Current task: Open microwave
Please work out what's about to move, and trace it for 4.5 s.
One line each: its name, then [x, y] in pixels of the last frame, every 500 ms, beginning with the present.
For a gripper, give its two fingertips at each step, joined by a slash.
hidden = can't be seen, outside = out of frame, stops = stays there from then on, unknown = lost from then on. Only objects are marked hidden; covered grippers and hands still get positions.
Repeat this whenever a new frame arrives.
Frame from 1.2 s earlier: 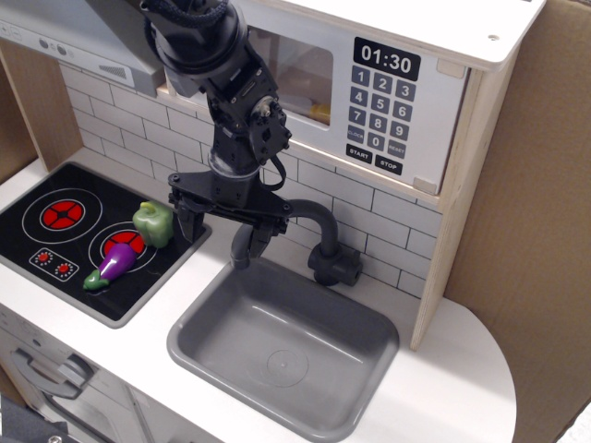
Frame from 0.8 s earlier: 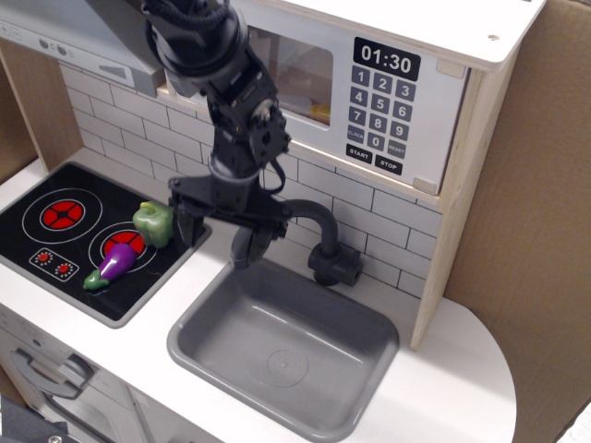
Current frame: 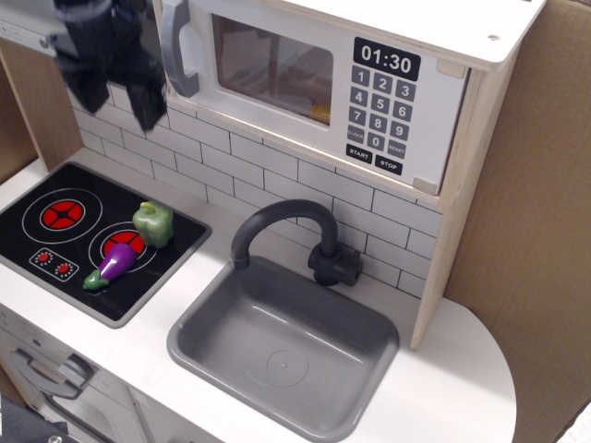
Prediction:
white microwave door: [304, 85] [304, 85] [304, 85] [297, 90] [287, 99] [279, 110] [277, 113] [276, 114] [278, 143] [286, 207]
black robot gripper: [92, 113]/[148, 130] [124, 65]/[177, 78] [154, 51]/[192, 60] [150, 63]/[172, 70] [131, 66]/[161, 74] [119, 39]/[173, 48] outside [139, 38]/[199, 47] [156, 99]/[216, 111] [214, 149]/[275, 162]

